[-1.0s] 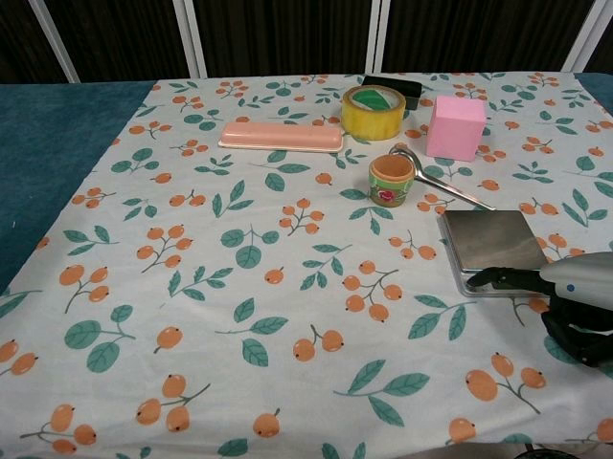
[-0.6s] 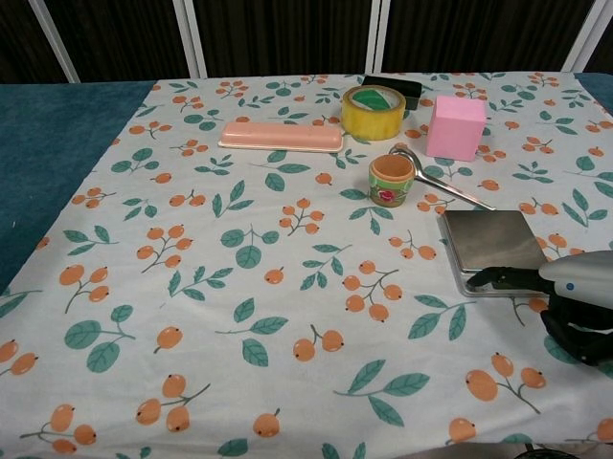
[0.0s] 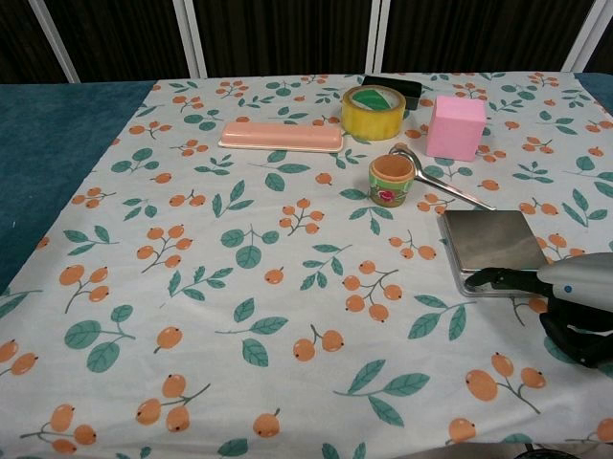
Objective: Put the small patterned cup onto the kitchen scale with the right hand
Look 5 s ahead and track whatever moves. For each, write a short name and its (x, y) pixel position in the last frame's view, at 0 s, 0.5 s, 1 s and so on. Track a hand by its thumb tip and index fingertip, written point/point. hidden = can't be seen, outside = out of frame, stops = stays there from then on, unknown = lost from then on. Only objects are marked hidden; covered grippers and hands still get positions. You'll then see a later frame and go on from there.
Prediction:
small patterned cup: (392, 181) (392, 181) (392, 181) (392, 181) (392, 181) (392, 181) (389, 180) (387, 182) (395, 162) (446, 180) (484, 216)
right robot hand: (543, 317)/(466, 284) (543, 315)/(467, 286) (540, 314)/(466, 288) (537, 271)/(465, 242) (527, 226)/(475, 138) (467, 181)/(440, 103) (400, 182)/(381, 130) (385, 191)/(368, 152) (391, 173)/(376, 138) (445, 192)/(422, 157) (488, 233)/(457, 186)

